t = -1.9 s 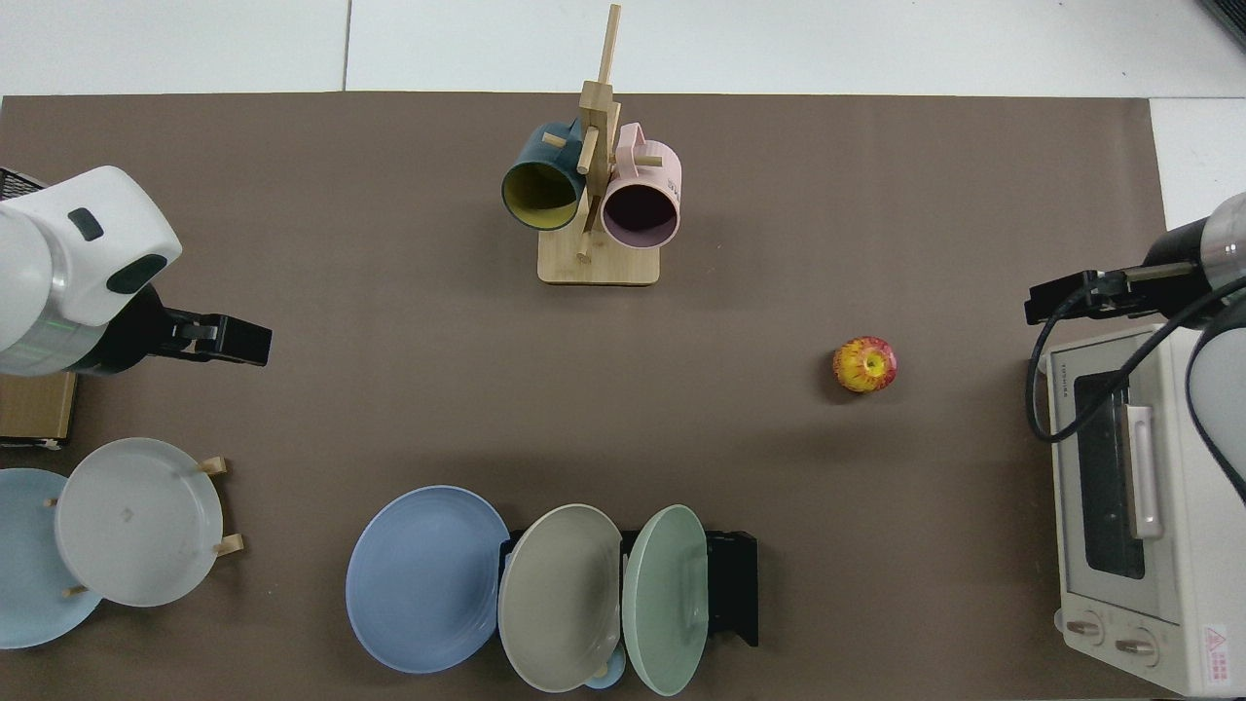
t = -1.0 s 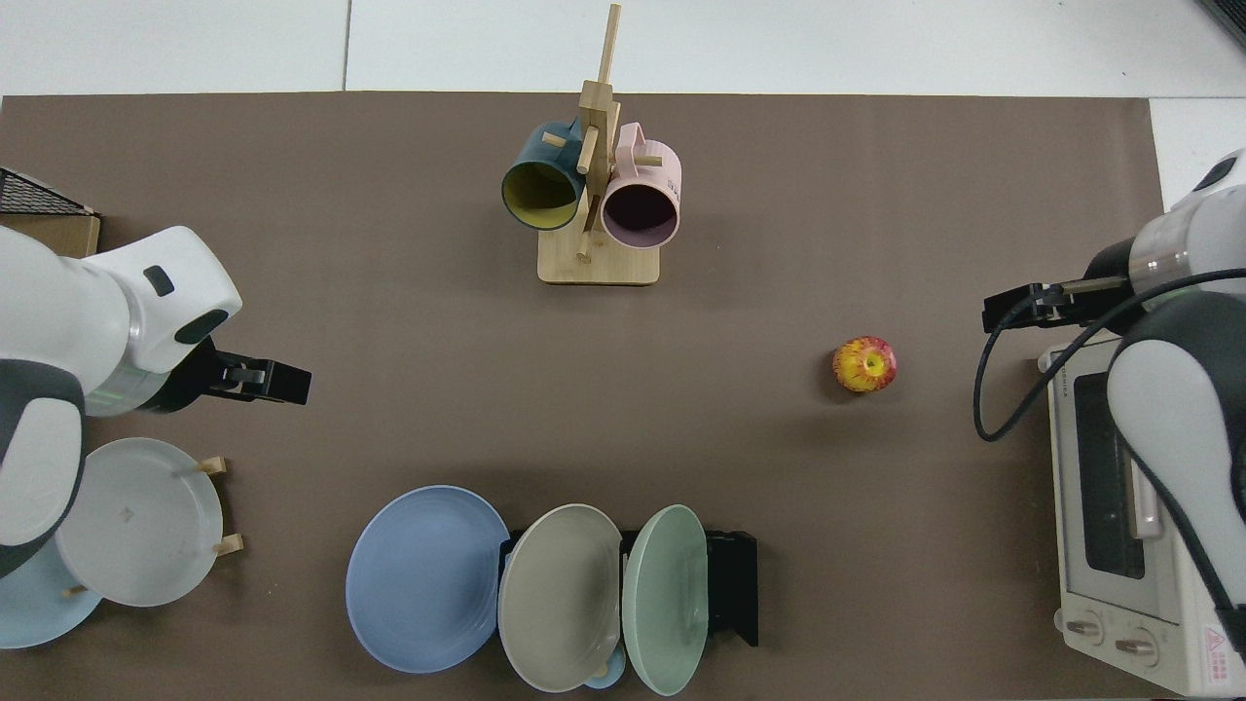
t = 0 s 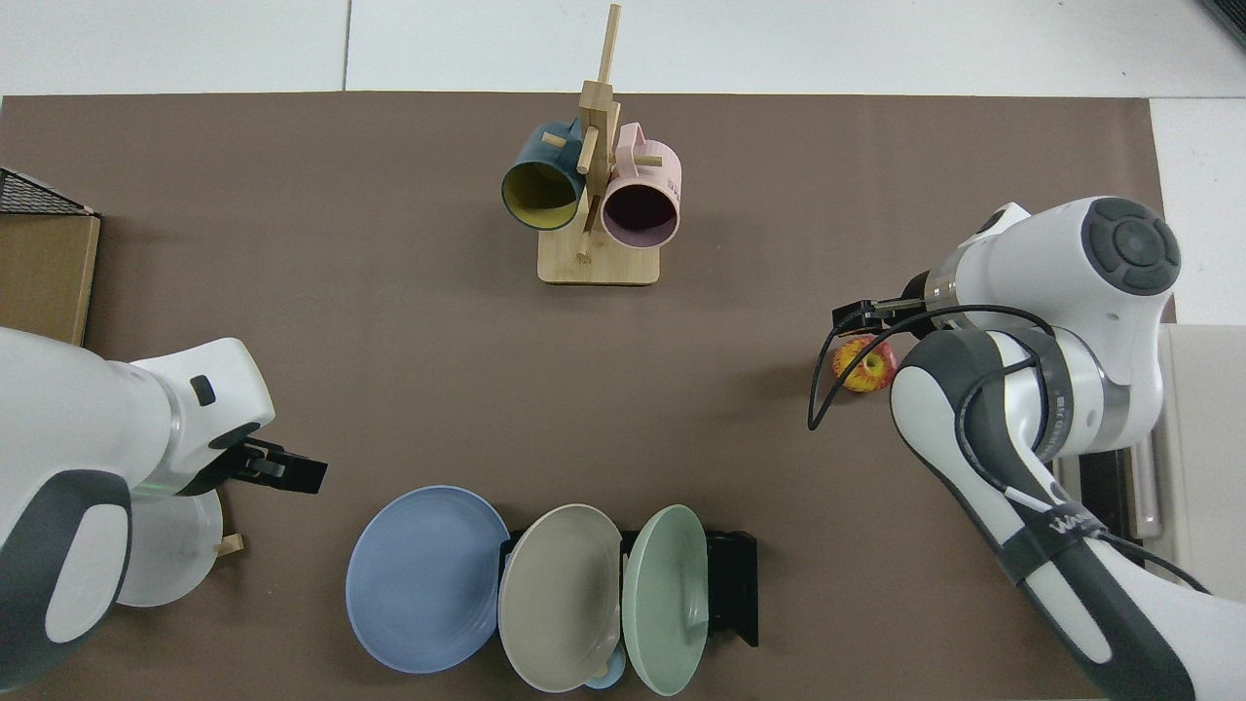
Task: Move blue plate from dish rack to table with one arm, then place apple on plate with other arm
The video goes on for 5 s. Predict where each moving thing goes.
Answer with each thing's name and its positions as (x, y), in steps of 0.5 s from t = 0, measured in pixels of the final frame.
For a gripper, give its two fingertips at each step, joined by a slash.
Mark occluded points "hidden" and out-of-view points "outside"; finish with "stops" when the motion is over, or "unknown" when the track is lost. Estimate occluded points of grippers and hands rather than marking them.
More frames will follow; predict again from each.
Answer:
blue plate: (428, 578) (428, 578) (428, 578) (428, 578) (428, 578) (427, 584) (386, 554) (354, 464) (371, 428) (486, 393) (553, 379)
red and yellow apple: (864, 364) (864, 364) (864, 364) (864, 364) (864, 364) (864, 364) (864, 364) (878, 336) (895, 323) (895, 321) (882, 324)
robot's left gripper: (329, 500)/(244, 472) (340, 526)/(255, 495) (358, 546)/(280, 517) (391, 568)/(314, 539) (392, 582)/(337, 563) (367, 571)/(359, 570) (314, 549)/(305, 548) (265, 446)/(257, 446) (342, 399)/(335, 399) (443, 386)/(438, 386) (513, 384)/(495, 387)
robot's right gripper: (902, 324)/(832, 328) (902, 334)/(834, 342) (901, 344)/(834, 353) (890, 346)/(841, 352) (890, 346)/(841, 353) (890, 346)/(840, 353) (890, 346)/(840, 353) (907, 313)/(853, 319) (939, 300)/(879, 306) (929, 306)/(868, 309) (926, 297)/(864, 300)

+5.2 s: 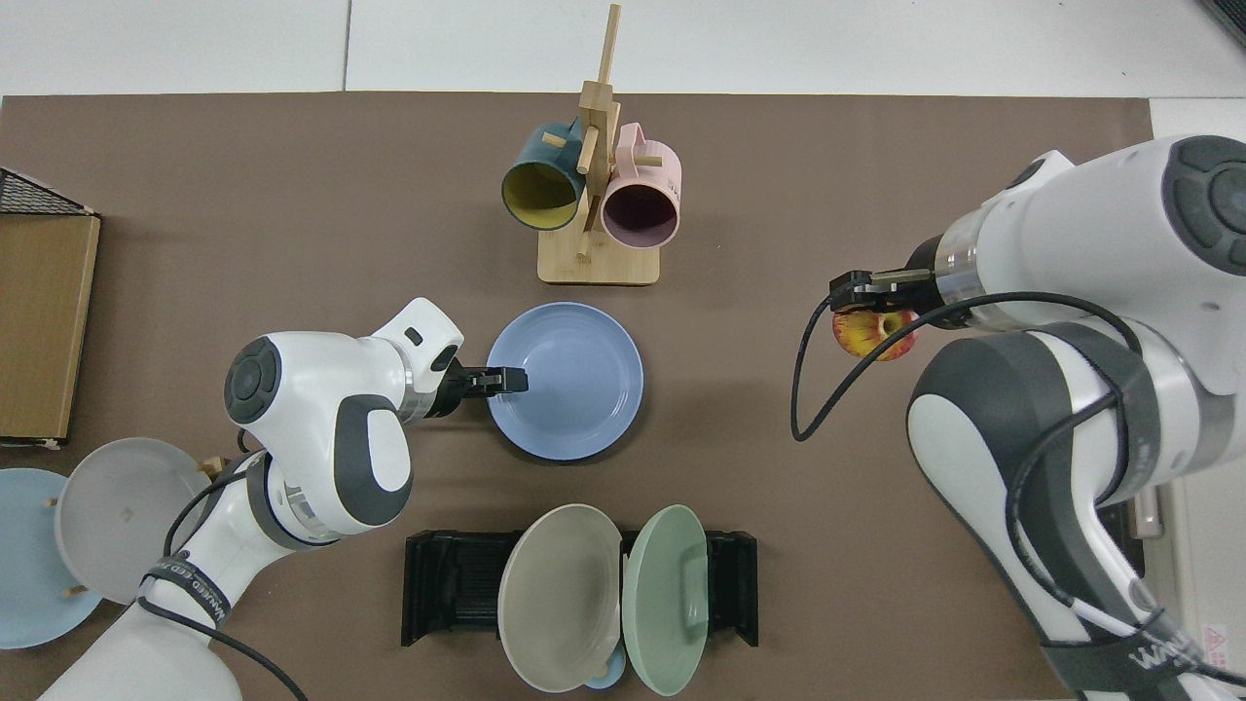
red and yellow apple: (874, 325) (779, 345) (660, 375) (589, 400) (574, 406) (570, 398) stops
robot's left gripper: (525, 382)/(481, 386) (457, 379)/(386, 372) (293, 361)/(211, 343) (175, 383)/(84, 355) (123, 390)/(25, 364) (124, 394)/(27, 368) (123, 394)/(26, 368) (133, 381)/(34, 363) (134, 381)/(35, 363) (142, 366)/(37, 353) (166, 341)/(56, 332)
robot's right gripper: (901, 304)/(839, 304) (802, 325)/(740, 320) (697, 357)/(637, 349) (601, 395)/(545, 386) (605, 388)/(553, 381) (624, 373)/(553, 366) (762, 324)/(680, 331) (999, 319)/(906, 344) (1132, 321)/(1028, 339) (1163, 320)/(1060, 333) (1161, 320)/(1057, 334)

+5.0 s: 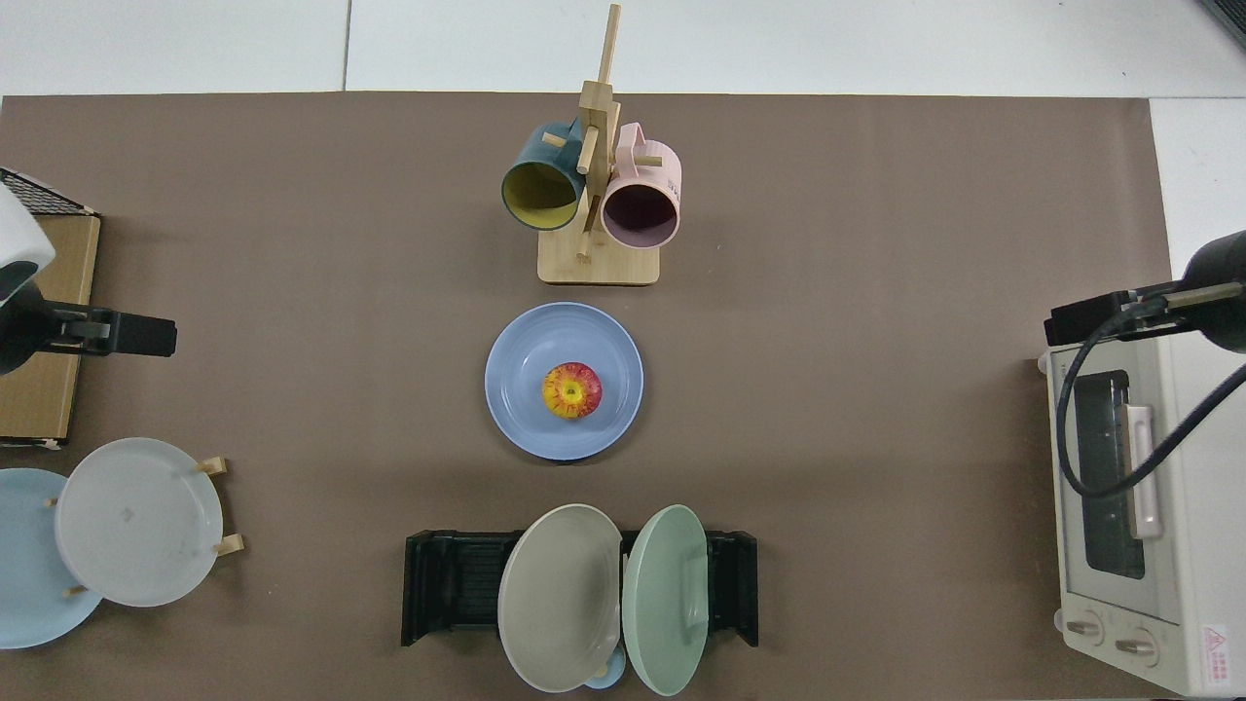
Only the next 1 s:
robot's left gripper: (169, 342)/(58, 332) (144, 343)/(32, 342) (168, 340)/(59, 330)

